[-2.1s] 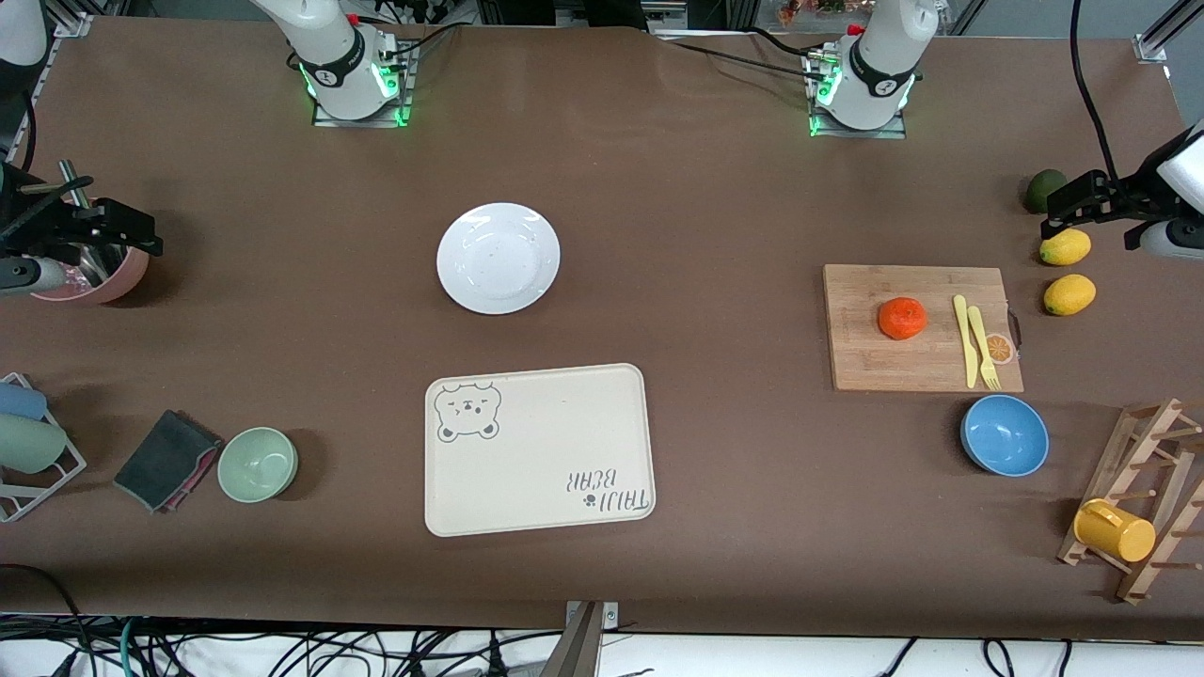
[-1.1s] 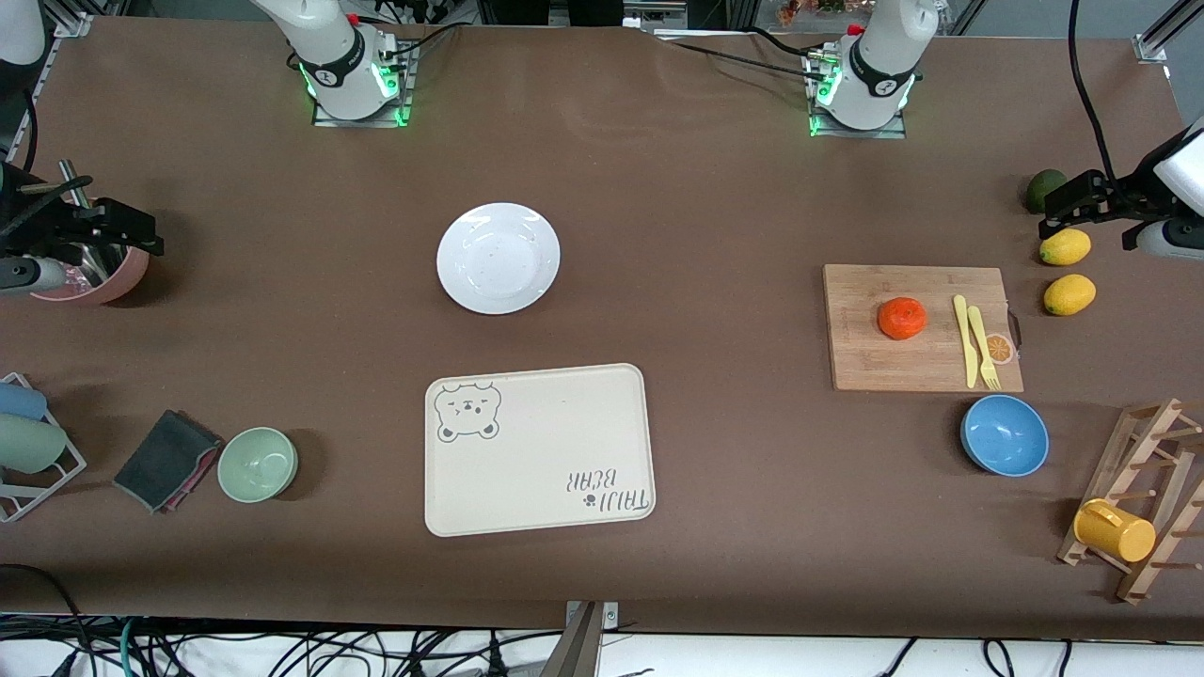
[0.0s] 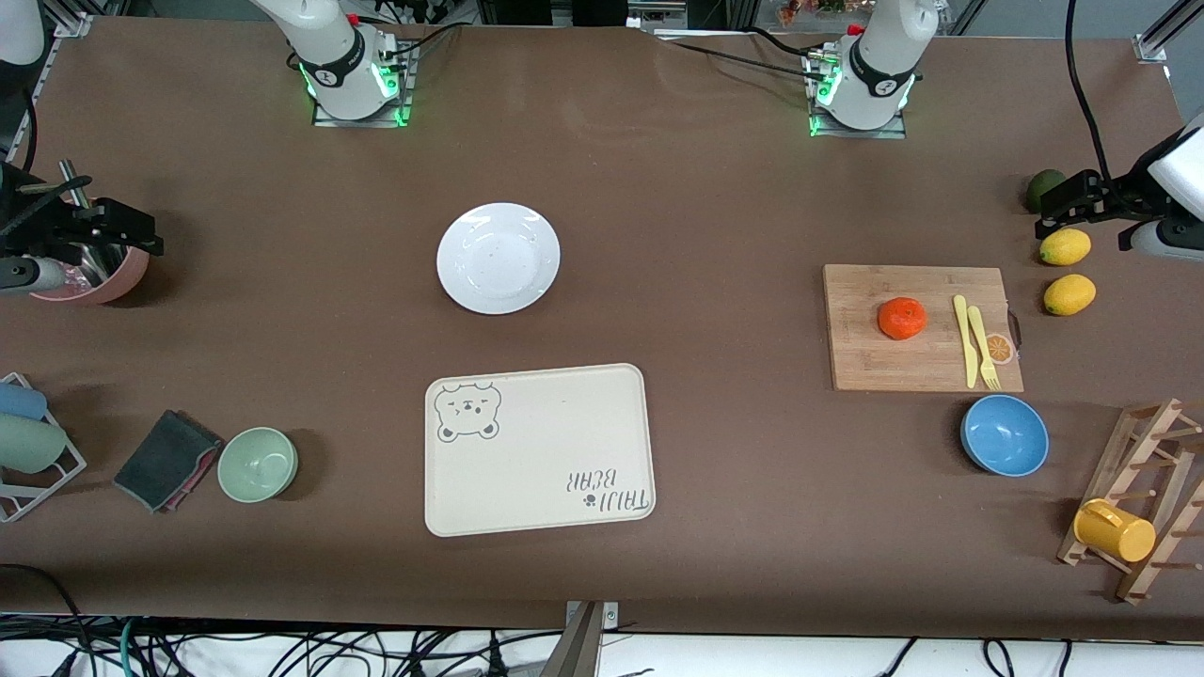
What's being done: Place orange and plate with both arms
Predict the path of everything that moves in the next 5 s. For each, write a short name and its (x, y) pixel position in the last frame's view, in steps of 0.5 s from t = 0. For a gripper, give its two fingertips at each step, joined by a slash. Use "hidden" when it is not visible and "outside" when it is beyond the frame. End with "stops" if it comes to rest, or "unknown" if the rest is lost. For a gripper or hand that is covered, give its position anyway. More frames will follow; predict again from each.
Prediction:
robot's left gripper: (1040, 231)/(1118, 242) (1040, 232)/(1118, 242) (1039, 233)/(1116, 243) (1038, 233)/(1116, 243) (1038, 233)/(1115, 244) (1038, 233)/(1115, 244) (1036, 234)/(1113, 245) (1033, 235)/(1110, 246) (1015, 253)/(1089, 264) (941, 319)/(1000, 327) (911, 324)/(965, 332)

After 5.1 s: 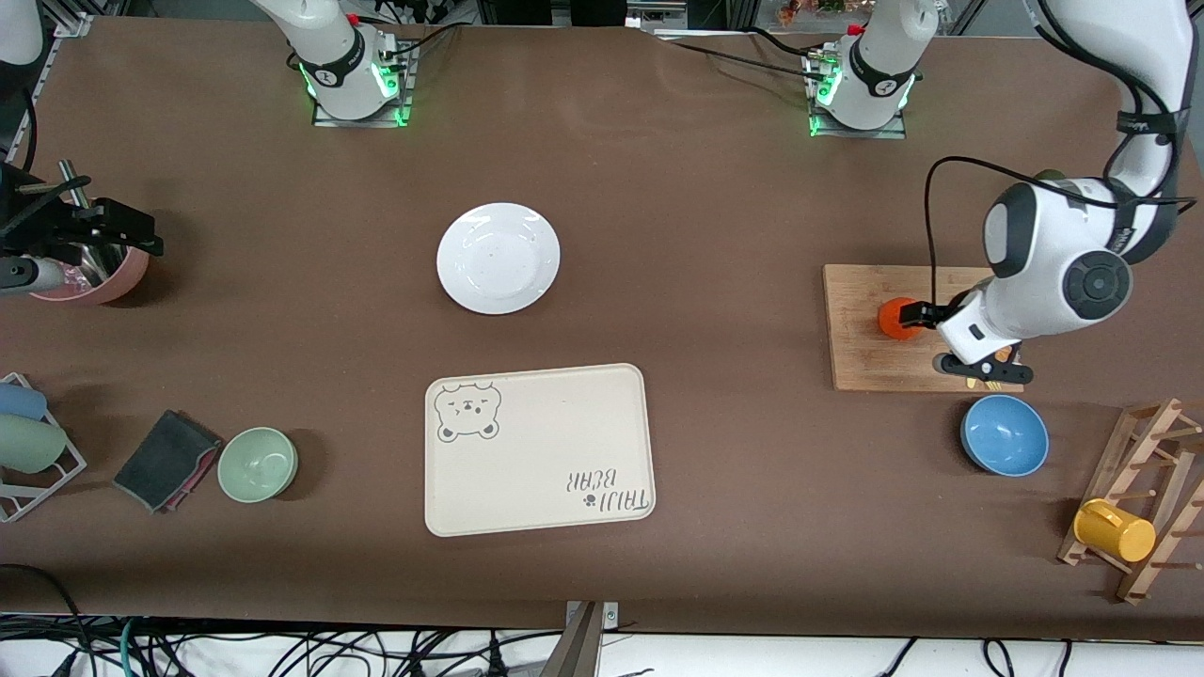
orange: (903, 318) (903, 318) (903, 318) (864, 328) hidden hidden (504, 243) stops
robot's left gripper: (907, 323)/(961, 331) (887, 317)/(937, 324) (884, 314)/(922, 319) (862, 325)/(899, 327) (692, 312)/(728, 302) (534, 248)/(571, 239) (485, 238)/(518, 229) (483, 251)/(524, 240) (510, 279)/(556, 260) (631, 331)/(680, 307) (824, 342)/(877, 330)

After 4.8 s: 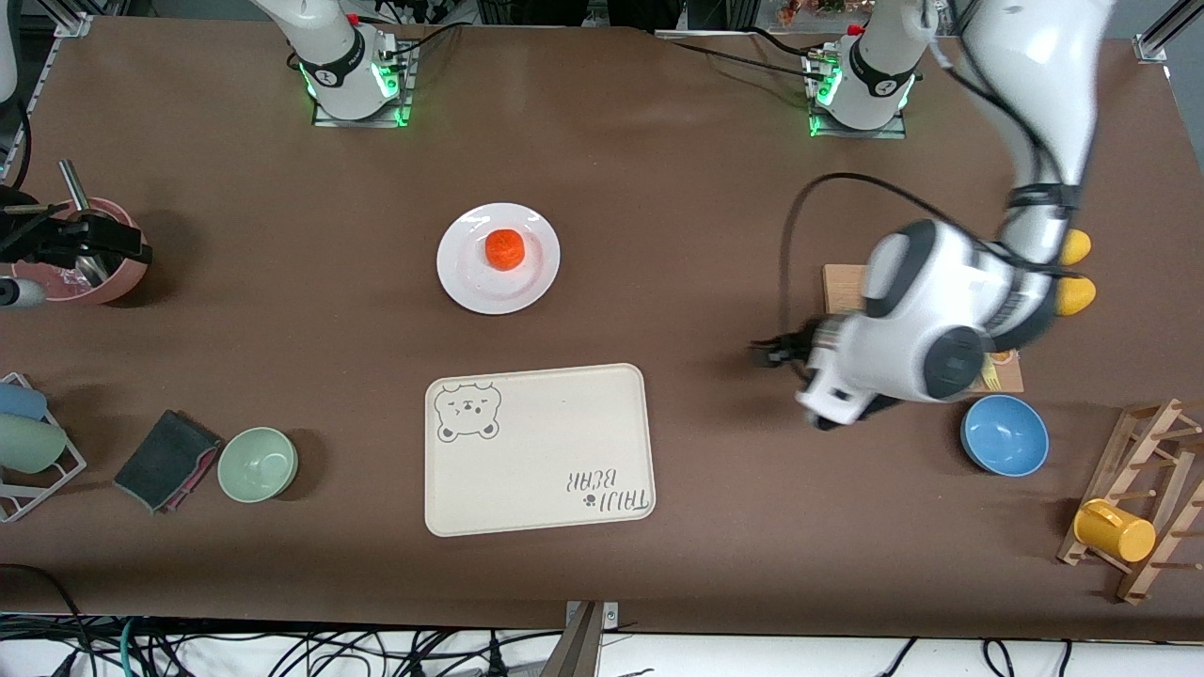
robot's left gripper: (754, 344)/(807, 327) (925, 340)/(976, 332) (976, 327)/(1037, 324) (1010, 311)/(1078, 304) (1012, 272)/(1081, 269) (1020, 262)/(1091, 263) stops
robot's right gripper: (78, 261)/(147, 256) (130, 265)/(196, 254) (219, 296)/(275, 283) (340, 307)/(379, 291) (399, 293)/(422, 271) (417, 278)/(435, 254) (428, 270)/(442, 251) (434, 263)/(442, 252) (438, 265)/(445, 255) (449, 266)/(456, 258) (451, 265)/(455, 261)

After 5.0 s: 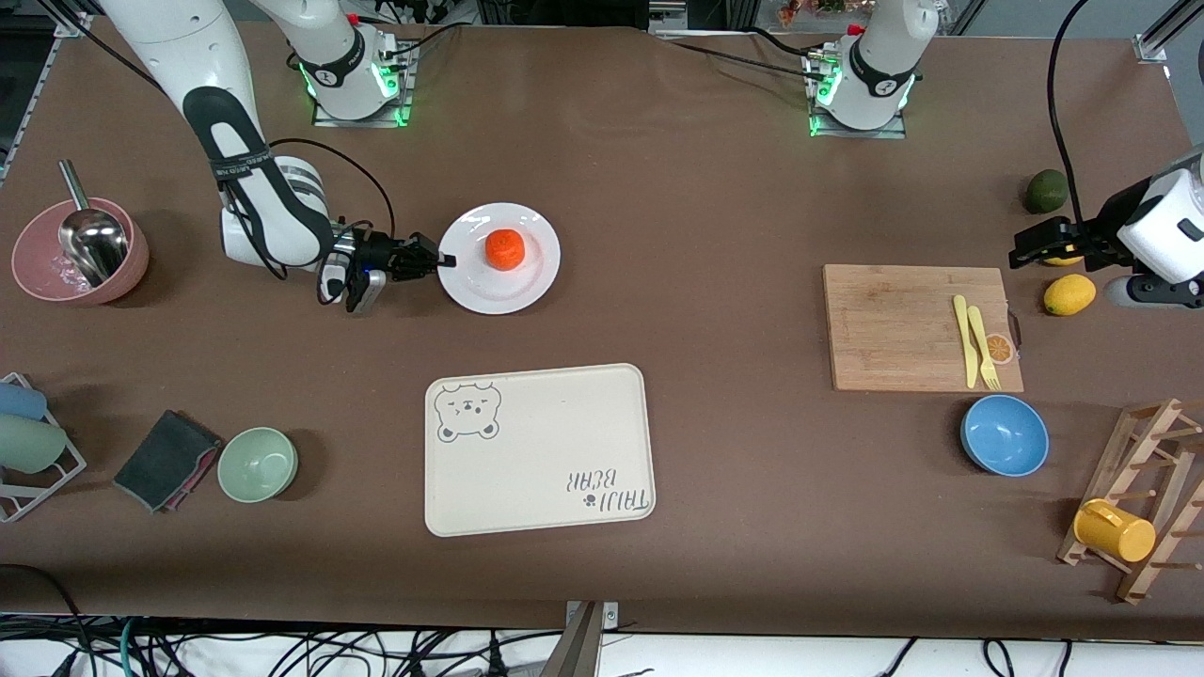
orange: (504, 248) (506, 248) (506, 247) (509, 260) (516, 303) (526, 367) (530, 414) (531, 429) stops
white plate: (499, 258) (500, 258) (500, 256) (502, 267) (507, 312) (516, 375) (519, 422) (519, 437) stops
robot's right gripper: (451, 265)/(455, 261) (453, 264)/(454, 261) (454, 263)/(455, 261) (456, 268)/(457, 267) (458, 309)/(459, 308) (468, 371)/(468, 371) (471, 412)/(471, 412) (470, 424)/(471, 424) (464, 425)/(471, 426) (427, 436)/(446, 432) (361, 427)/(390, 414)

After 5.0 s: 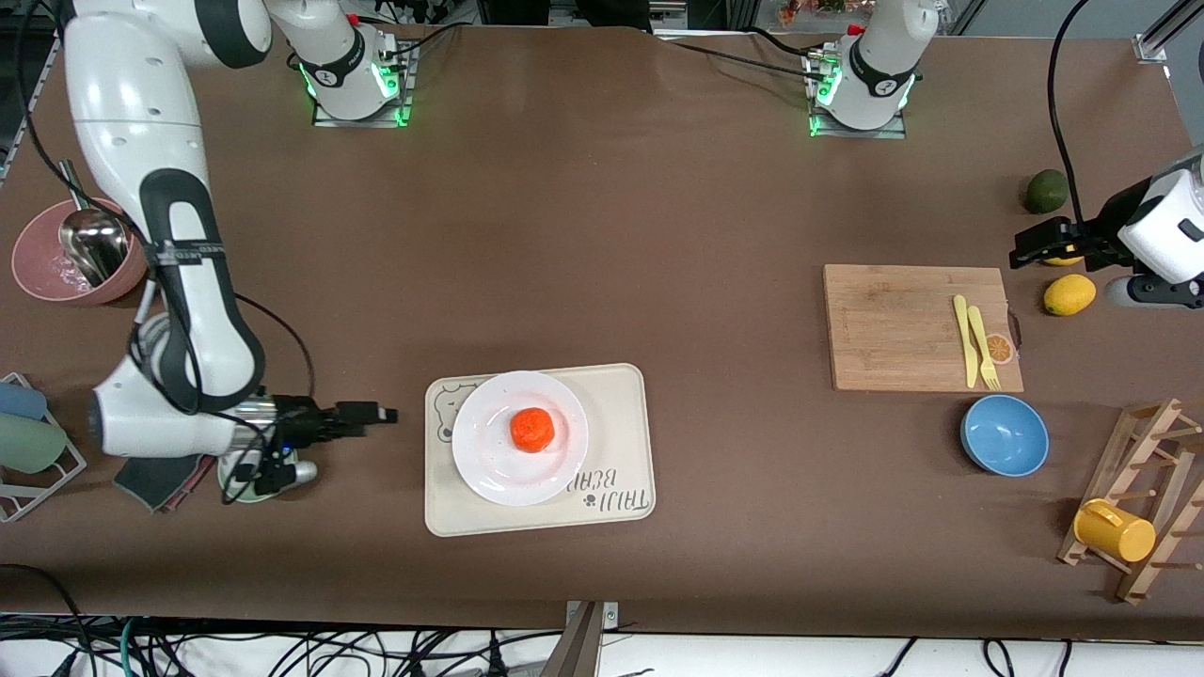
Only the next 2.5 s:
robot's right gripper: (366, 428)/(396, 415) (237, 387)/(287, 371) (171, 306)/(233, 297) (123, 258)/(190, 251) (110, 250)/(179, 243) (92, 235)/(164, 229)

